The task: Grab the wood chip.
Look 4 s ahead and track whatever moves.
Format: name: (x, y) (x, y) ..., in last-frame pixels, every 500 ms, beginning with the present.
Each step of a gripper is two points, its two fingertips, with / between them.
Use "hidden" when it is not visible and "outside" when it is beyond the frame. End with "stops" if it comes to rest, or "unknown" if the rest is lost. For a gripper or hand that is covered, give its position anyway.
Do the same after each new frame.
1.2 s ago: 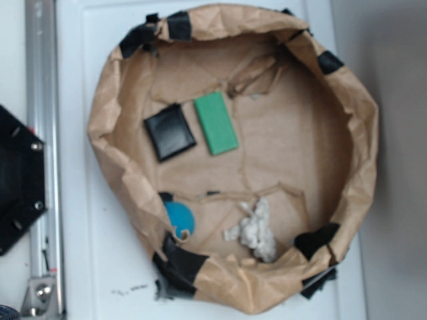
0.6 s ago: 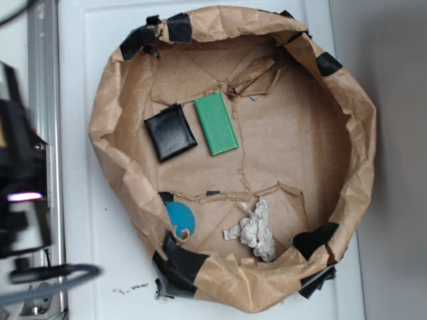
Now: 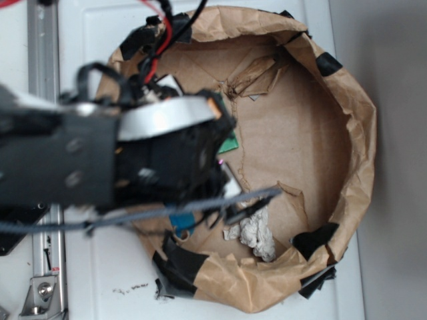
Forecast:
black robot gripper: (170, 85)/(228, 181) (215, 61)/(260, 138) (215, 61)/(251, 133) (220, 58)/(253, 128) (238, 54)/(256, 104) (244, 67)/(253, 92) (240, 69)/(249, 93) (195, 97)/(205, 125) (185, 107)/(196, 136)

